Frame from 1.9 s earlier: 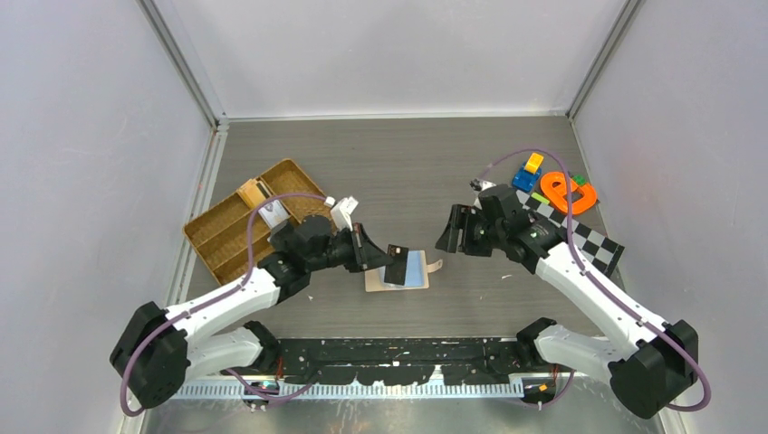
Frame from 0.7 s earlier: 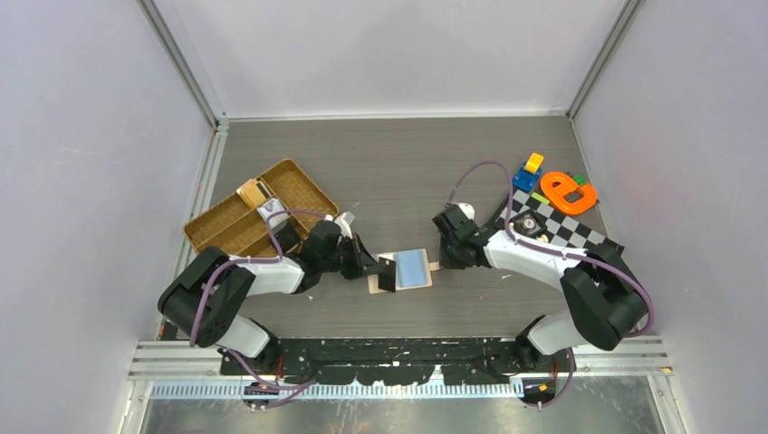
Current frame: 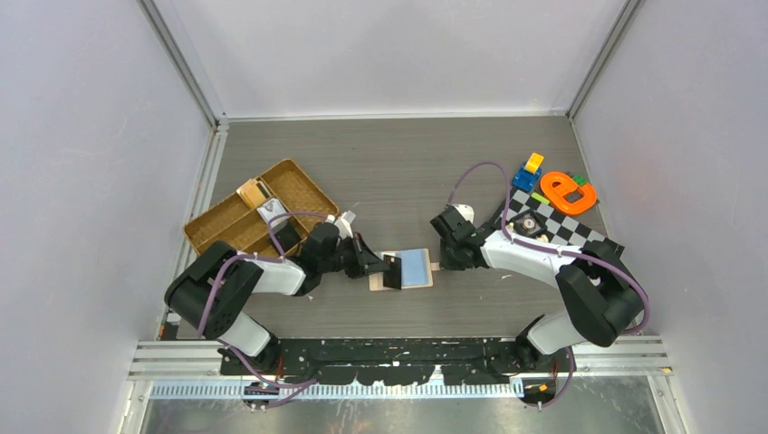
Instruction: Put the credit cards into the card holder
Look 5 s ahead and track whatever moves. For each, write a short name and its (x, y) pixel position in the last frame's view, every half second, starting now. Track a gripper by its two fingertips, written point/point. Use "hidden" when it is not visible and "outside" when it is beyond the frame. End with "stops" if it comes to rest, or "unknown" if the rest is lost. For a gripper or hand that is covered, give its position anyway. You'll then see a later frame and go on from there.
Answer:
black credit card: (392, 272) (392, 273) (393, 274) (395, 273) (397, 270) (399, 268) (403, 267) (404, 268) (405, 269) (409, 268) (413, 268)
robot's left gripper: (388, 267)/(388, 266) (387, 268)/(388, 267) (388, 269)/(388, 269) (390, 267)/(390, 267) (391, 264)/(391, 264) (394, 262)/(394, 262) (399, 263)/(399, 263) (393, 264)/(396, 263) (392, 268)/(400, 265) (399, 267)/(406, 266) (404, 268)/(411, 267)

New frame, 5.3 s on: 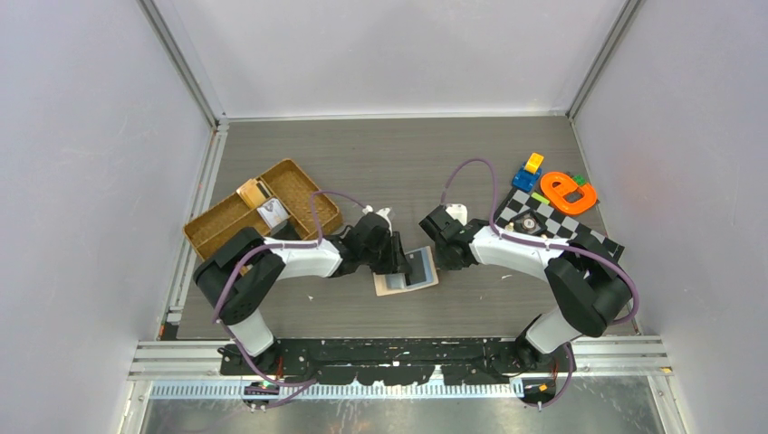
robot's left gripper: (404, 270)/(411, 269) (407, 270)/(412, 270) (406, 268)/(414, 268) (382, 262)/(403, 264) (366, 271)/(388, 270) (374, 272)/(385, 270) (375, 276)/(379, 276) (372, 269)/(386, 268) (375, 275)/(386, 274) (378, 276)/(380, 276) (377, 277)/(378, 277)
robot's right gripper: (445, 265)/(446, 265) (445, 265)/(446, 265) (446, 265)/(447, 265) (442, 259)/(460, 260) (427, 270)/(436, 271) (424, 273)/(429, 274) (424, 273)/(429, 274) (423, 273)/(428, 274) (422, 273)/(428, 274) (415, 275)/(421, 276) (413, 275)/(419, 277)

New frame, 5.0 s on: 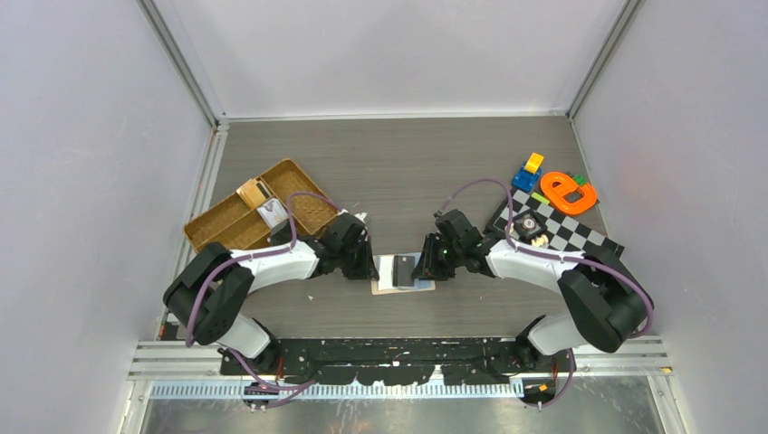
robot's left gripper: (377, 277)/(378, 277) (377, 277)/(378, 277) (377, 277)/(378, 277) (377, 277)/(378, 277) (378, 277)/(378, 277) (378, 277)/(378, 277) (378, 277)/(378, 277) (378, 277)/(378, 277) (378, 277)/(378, 277) (376, 277)/(377, 277) (365, 265)/(376, 265)
robot's right gripper: (413, 276)/(419, 277) (413, 274)/(418, 275) (411, 271)/(416, 272) (400, 272)/(405, 273) (392, 274)/(397, 274) (411, 271)/(419, 271) (419, 271)/(427, 271) (418, 273)/(425, 273) (407, 276)/(414, 276) (409, 276)/(417, 276) (416, 271)/(427, 271)

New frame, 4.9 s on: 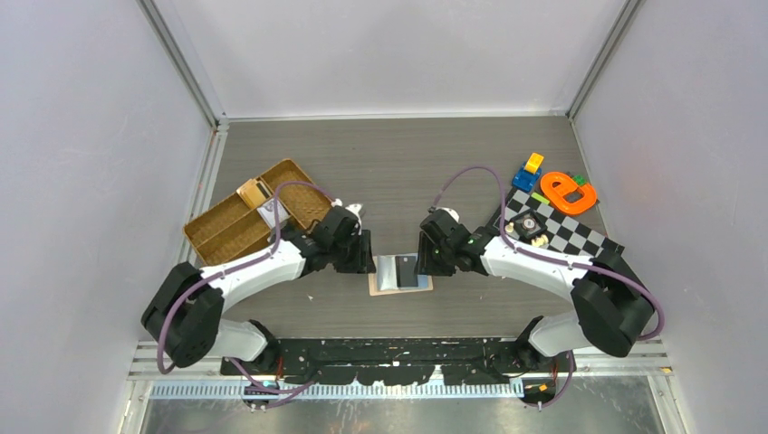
tan card holder with blue sleeves: (401, 273) (401, 273) (401, 273) (401, 273) (401, 273) (402, 273) (413, 270) (421, 267) stops
robot's left gripper: (363, 269)/(375, 269) (387, 265)/(396, 264) (394, 270)/(400, 269) (396, 273)/(397, 272) (396, 273)/(397, 273) (399, 274)/(400, 274) (388, 269)/(398, 269) (366, 266)/(383, 266) (342, 262)/(362, 261) (296, 235)/(323, 232) (261, 234)/(287, 231)
robot's right gripper: (416, 271)/(427, 272) (416, 270)/(425, 272) (413, 271)/(421, 273) (414, 274)/(422, 275) (413, 274)/(420, 275) (407, 275)/(412, 276) (416, 269)/(416, 269) (412, 265)/(421, 265) (390, 265)/(402, 265) (399, 244)/(418, 244) (425, 230)/(445, 233)

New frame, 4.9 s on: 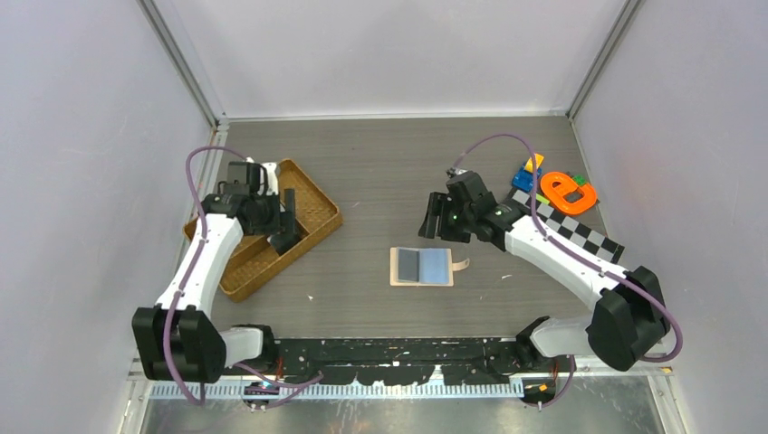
black credit card: (284, 237) (284, 237) (284, 237) (284, 237) (284, 237) (284, 237) (284, 237) (283, 233) (278, 226) (332, 232) (376, 253)
robot's left gripper: (269, 231)/(297, 229) (263, 244)/(281, 238) (268, 248)/(280, 241) (271, 246)/(277, 241) (273, 244)/(275, 242) (273, 246)/(275, 245) (273, 245)/(274, 244) (275, 239)/(275, 239) (274, 229)/(274, 229) (323, 223)/(323, 224) (362, 250)/(362, 250)
robot's right gripper: (421, 233)/(441, 236) (426, 229)/(445, 232) (428, 231)/(447, 234) (430, 232)/(448, 236) (430, 235)/(448, 238) (429, 236)/(447, 239) (429, 236)/(447, 240) (428, 237)/(446, 240) (428, 235)/(445, 238) (410, 230)/(424, 231) (384, 254)/(397, 248)

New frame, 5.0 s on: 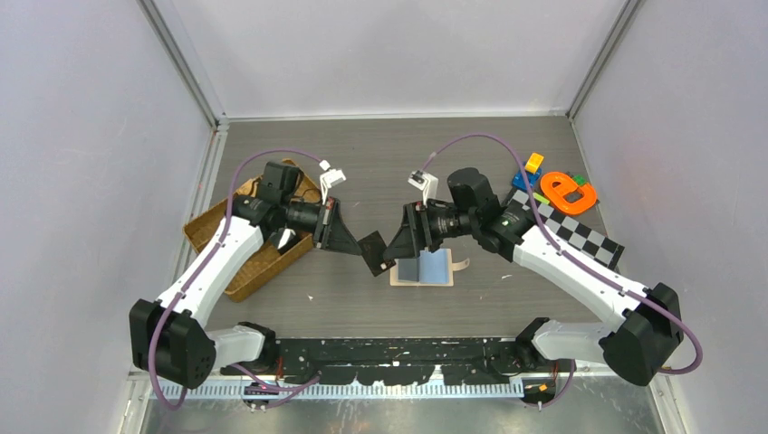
black credit card: (376, 253) (382, 250) (418, 235) (432, 258) (427, 265) stops
robot's left gripper: (361, 250)/(361, 250) (366, 251)/(366, 251) (372, 246)/(385, 250) (386, 268)/(400, 269) (386, 269)/(398, 270) (387, 270)/(397, 270) (389, 271)/(396, 271) (390, 272)/(396, 272) stops
robot's right gripper: (385, 253)/(398, 247) (384, 249)/(385, 248) (434, 231)/(434, 231) (436, 257)/(436, 257) (432, 262)/(432, 262) stops

